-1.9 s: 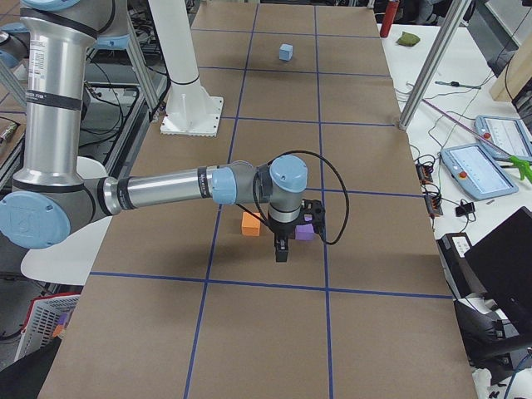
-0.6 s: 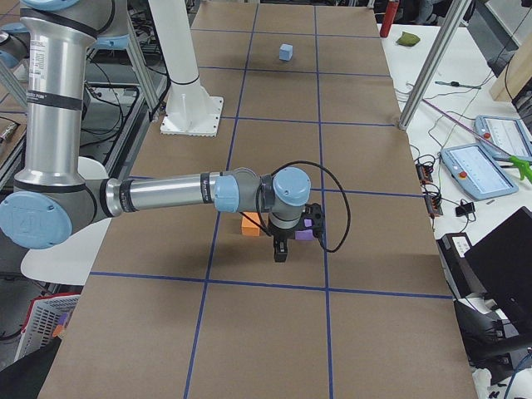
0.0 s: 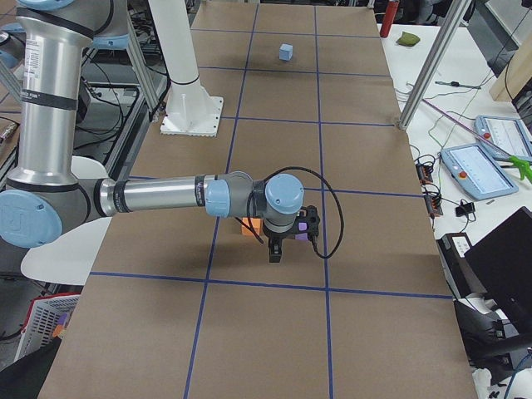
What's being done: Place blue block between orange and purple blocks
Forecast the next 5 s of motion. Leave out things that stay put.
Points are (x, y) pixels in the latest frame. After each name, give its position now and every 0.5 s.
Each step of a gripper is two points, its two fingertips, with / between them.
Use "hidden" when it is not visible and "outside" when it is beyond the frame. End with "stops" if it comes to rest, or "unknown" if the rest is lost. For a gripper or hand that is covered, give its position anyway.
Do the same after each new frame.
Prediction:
light blue block: (286, 52) (286, 52) (286, 52) (286, 52) (286, 52) (283, 71) (279, 93) (275, 115) (277, 136) (276, 150) (274, 154)
robot's left gripper: outside/(292, 3) (293, 18)/(291, 24) (293, 35)/(287, 42) (290, 45)/(283, 52) (288, 48)/(282, 55) (286, 54)/(283, 58) (281, 78)/(281, 82) (273, 113)/(274, 119) (278, 140)/(278, 148) (274, 146)/(274, 155) (272, 146)/(271, 157)
robot's right gripper: (273, 227)/(273, 255) (274, 227)/(275, 255) (275, 226)/(276, 254) (275, 226)/(276, 255) (275, 227)/(275, 255) (275, 226)/(275, 255) (276, 224)/(276, 252) (278, 218)/(280, 246) (278, 215)/(281, 244) stops

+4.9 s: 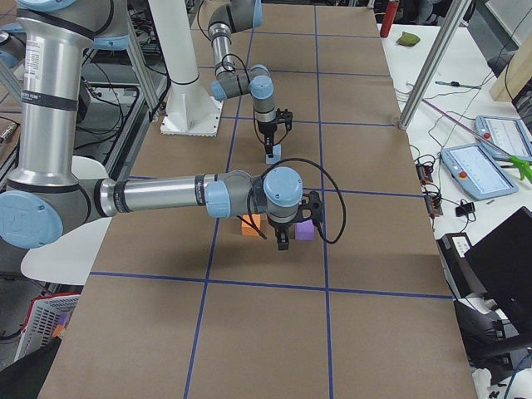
light blue block: (274, 154) (274, 154) (274, 154) (274, 154) (274, 154) (274, 154) (275, 155) (278, 157) (280, 160) (281, 174) (282, 195)
robot's left gripper: (273, 147)/(272, 157) (272, 138)/(271, 152) (274, 102)/(273, 114) (282, 64)/(280, 74) (284, 56)/(282, 65) (283, 55)/(282, 65) (283, 56)/(281, 66) (283, 56)/(281, 66) (282, 57)/(281, 67) stops
robot's right gripper: (278, 214)/(282, 242) (284, 206)/(288, 234) (300, 173)/(303, 198) (295, 144)/(296, 163) (281, 131)/(281, 147) (276, 135)/(276, 151) (275, 143)/(276, 158) (273, 150)/(274, 164) (278, 153)/(278, 163) (282, 179)/(282, 191) (281, 200)/(280, 213)

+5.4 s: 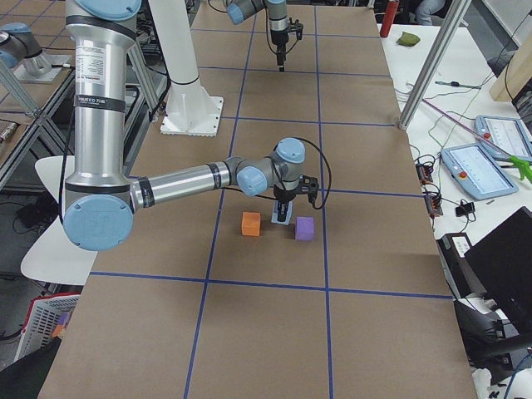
light blue block: (282, 213) (280, 218) (278, 223) stops
robot's left gripper: (283, 61)/(282, 72) (283, 62)/(282, 73) (284, 63)/(282, 74) (284, 64)/(282, 74) (284, 64)/(282, 74) (284, 65)/(283, 75) (284, 66)/(283, 76) (284, 67)/(283, 77) (284, 65)/(283, 75) (292, 51)/(289, 61) (304, 28)/(299, 37)
robot's right gripper: (282, 208)/(281, 221) (279, 215)/(277, 228) (279, 218)/(277, 231) (277, 220)/(276, 232) (276, 221)/(275, 234) (277, 221)/(276, 234) (279, 220)/(278, 233) (280, 220)/(279, 236) (281, 208)/(280, 228) (289, 202)/(288, 224) (293, 201)/(292, 227)

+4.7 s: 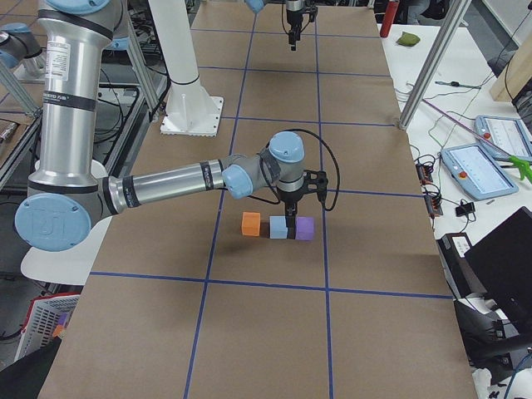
robot's left gripper: (298, 41)/(293, 50) (311, 16)/(305, 24) outside/(313, 1) outside outside outside outside stops
robot's right gripper: (293, 202)/(292, 225) (292, 204)/(292, 231) (298, 206)/(298, 234) (315, 201)/(317, 228) (322, 197)/(325, 224) (329, 201)/(333, 227) (334, 205)/(339, 231) (334, 207)/(340, 233) (334, 206)/(341, 232) (335, 203)/(342, 228) (336, 199)/(344, 224)

